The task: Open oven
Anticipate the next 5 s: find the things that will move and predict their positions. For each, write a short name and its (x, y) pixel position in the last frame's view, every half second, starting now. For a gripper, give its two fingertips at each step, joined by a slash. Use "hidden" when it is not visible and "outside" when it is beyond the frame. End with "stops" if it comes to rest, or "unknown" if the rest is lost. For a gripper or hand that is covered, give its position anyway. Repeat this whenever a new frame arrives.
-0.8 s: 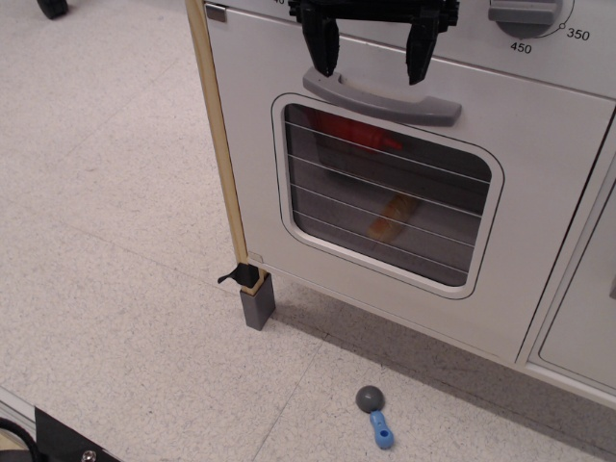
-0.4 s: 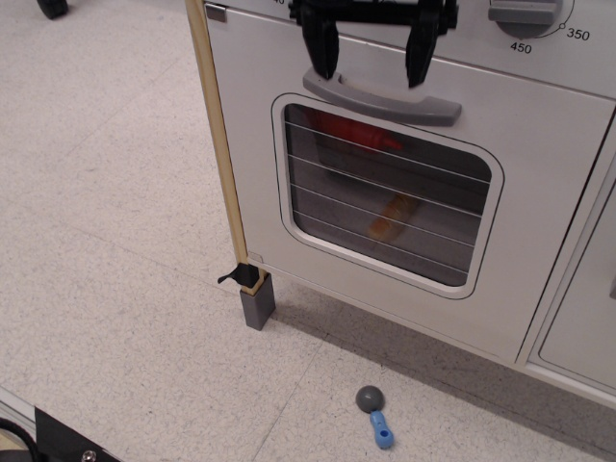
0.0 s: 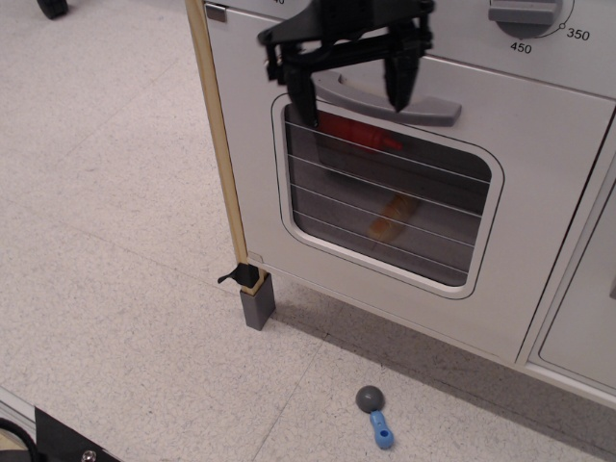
white oven door with window and gray handle: (395, 183) (395, 183) (395, 183) (391, 191) (385, 205) (379, 220) (385, 209) (392, 194) (394, 191) (393, 192) (390, 199)
black robot gripper: (312, 126)/(399, 111) (329, 135)/(393, 101) (346, 143)/(387, 92) (340, 156)/(375, 99) (318, 173)/(360, 116) (296, 190)/(345, 132) (314, 157)/(371, 100) (356, 117)/(419, 59) (432, 117)/(488, 52) (449, 143)/(493, 76) (447, 171)/(483, 103)

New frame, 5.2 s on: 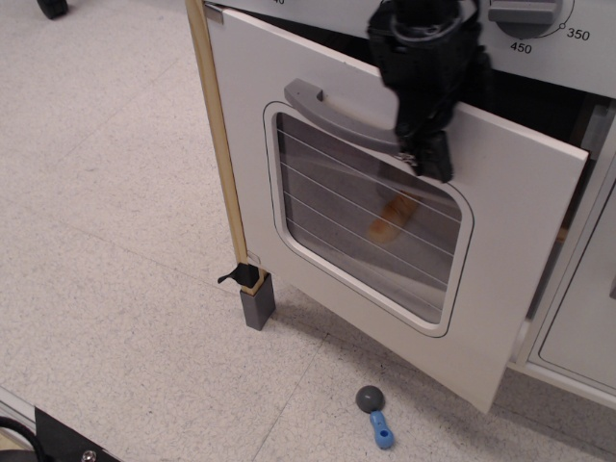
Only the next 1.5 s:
white oven door with window and gray handle: (387, 204) (338, 218) (289, 232) (250, 243)
black robot gripper: (445, 181)/(481, 114) (349, 187)/(404, 136) (253, 194)/(326, 159) (176, 199)/(264, 177)

